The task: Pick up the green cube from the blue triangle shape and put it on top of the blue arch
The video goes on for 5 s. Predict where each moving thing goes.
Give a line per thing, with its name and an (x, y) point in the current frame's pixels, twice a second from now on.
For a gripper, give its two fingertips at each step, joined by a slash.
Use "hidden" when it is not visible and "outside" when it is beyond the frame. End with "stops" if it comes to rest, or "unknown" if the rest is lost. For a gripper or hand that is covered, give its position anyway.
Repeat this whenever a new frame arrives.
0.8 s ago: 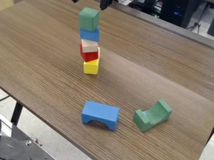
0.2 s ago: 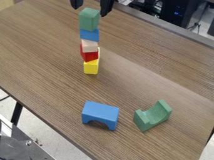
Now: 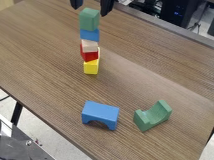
green cube: (89, 19) (89, 19) (89, 19) (89, 19) (89, 19) (92, 17) (110, 5) (140, 15) (146, 63) (123, 77) (104, 80)
black robot gripper: (76, 9)/(103, 16) (69, 5)/(97, 13) (71, 4)/(99, 14) (75, 8)/(104, 16) (76, 22)/(102, 26) (82, 22)/(101, 25) (101, 6)/(119, 7) (131, 18)/(149, 24) (137, 64)/(154, 75) (114, 79)/(130, 89) (94, 83)/(112, 93)

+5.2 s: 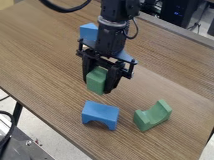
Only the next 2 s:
green cube: (97, 80) (96, 89) (99, 99) (98, 100) (97, 97)
black robot gripper: (87, 83)/(106, 93) (85, 92)/(106, 101) (88, 104)/(109, 109) (87, 104)/(109, 110) (85, 101)/(108, 107)

